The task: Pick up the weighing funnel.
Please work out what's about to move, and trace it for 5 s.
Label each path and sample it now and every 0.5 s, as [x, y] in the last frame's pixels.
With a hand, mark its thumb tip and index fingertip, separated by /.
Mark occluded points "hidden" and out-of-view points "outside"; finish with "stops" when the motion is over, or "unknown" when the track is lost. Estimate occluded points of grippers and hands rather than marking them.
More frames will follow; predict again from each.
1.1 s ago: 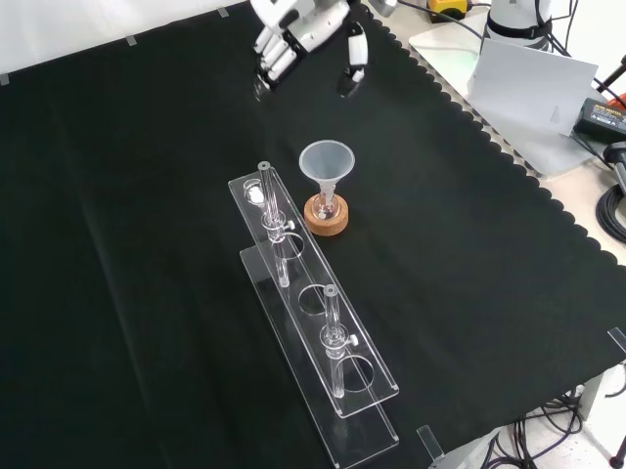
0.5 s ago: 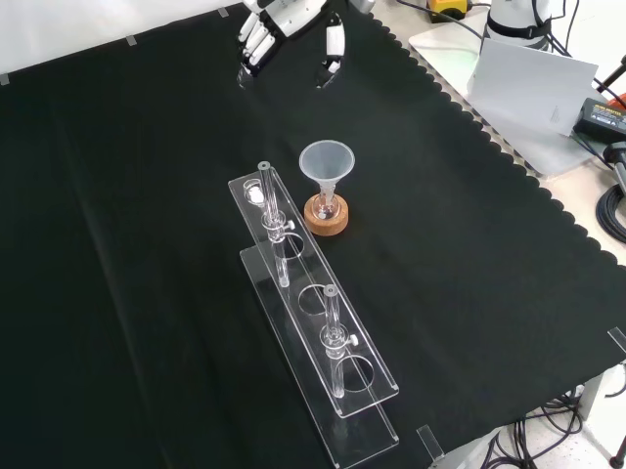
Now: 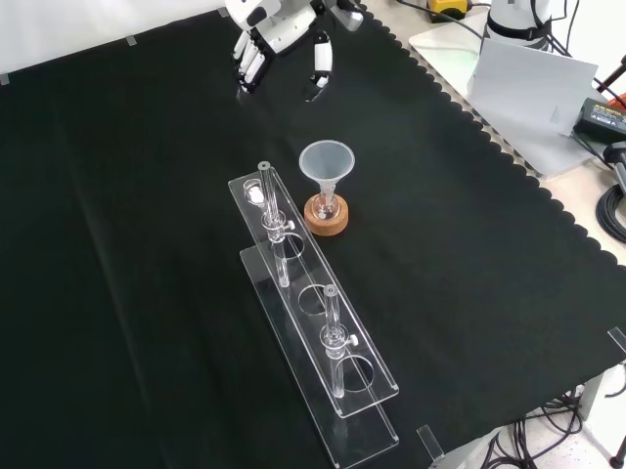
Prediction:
white five-fingered robot hand: [307, 100]/[242, 103] [299, 126]/[238, 130] [293, 153]/[234, 160] [290, 169]/[229, 178] [287, 180]/[227, 189] [285, 186]/[226, 195] [284, 190]/[227, 198] [284, 192]/[227, 200] [284, 194]/[227, 201] [279, 194]/[233, 201] [271, 189]/[239, 196]

